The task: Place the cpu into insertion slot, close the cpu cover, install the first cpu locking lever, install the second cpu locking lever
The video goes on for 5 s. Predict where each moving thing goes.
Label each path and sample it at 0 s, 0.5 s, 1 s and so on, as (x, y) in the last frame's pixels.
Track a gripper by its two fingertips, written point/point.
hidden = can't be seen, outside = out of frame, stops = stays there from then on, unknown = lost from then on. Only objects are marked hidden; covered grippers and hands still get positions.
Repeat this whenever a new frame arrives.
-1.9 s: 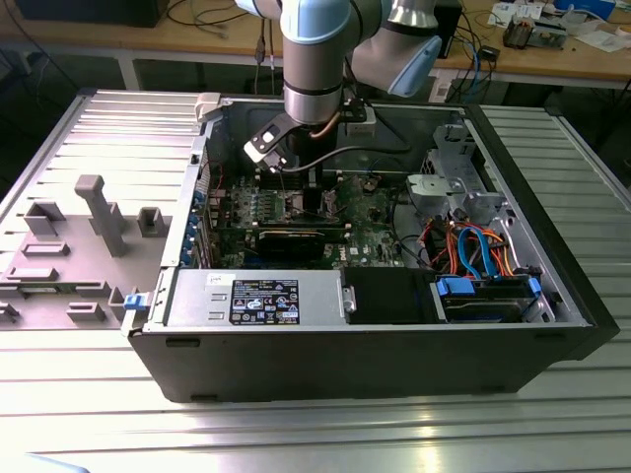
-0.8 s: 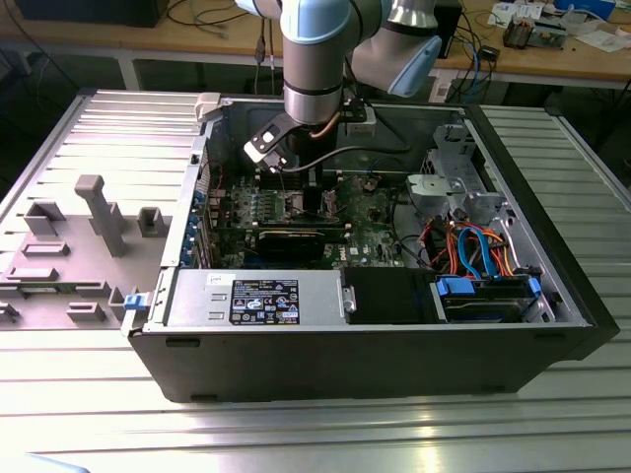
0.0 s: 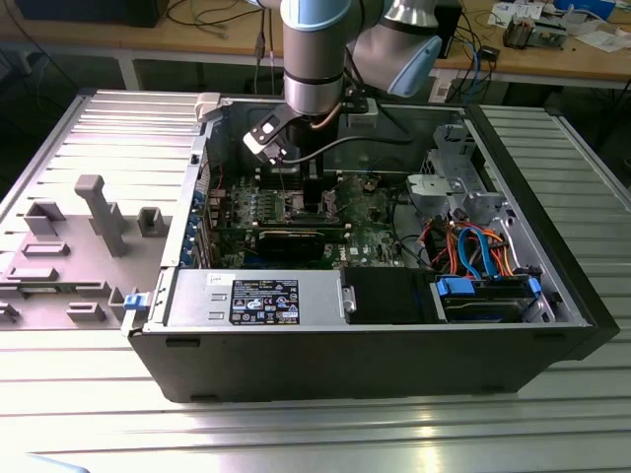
gripper: (310, 210)/(309, 188) (310, 208)/(309, 186) (310, 207)/(309, 188) (310, 199)/(310, 198) stops

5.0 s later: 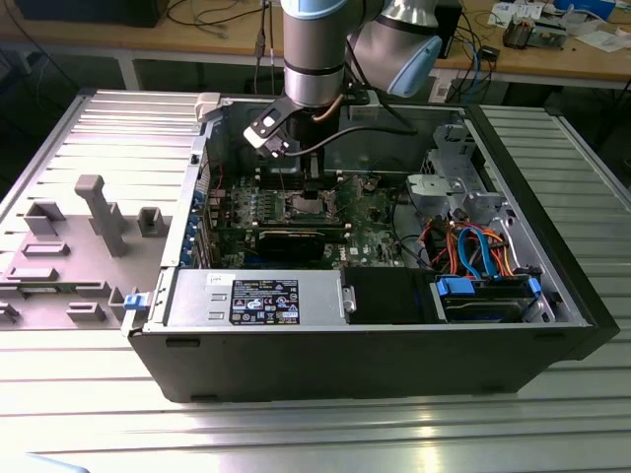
gripper: (310, 197)/(310, 197) (310, 196)/(310, 196) (310, 195)/(310, 195) (310, 195)/(310, 195) (310, 195)/(310, 194) (310, 195)/(310, 194) (310, 193)/(310, 193) (311, 190)/(311, 190) (311, 188)/(311, 187) stops

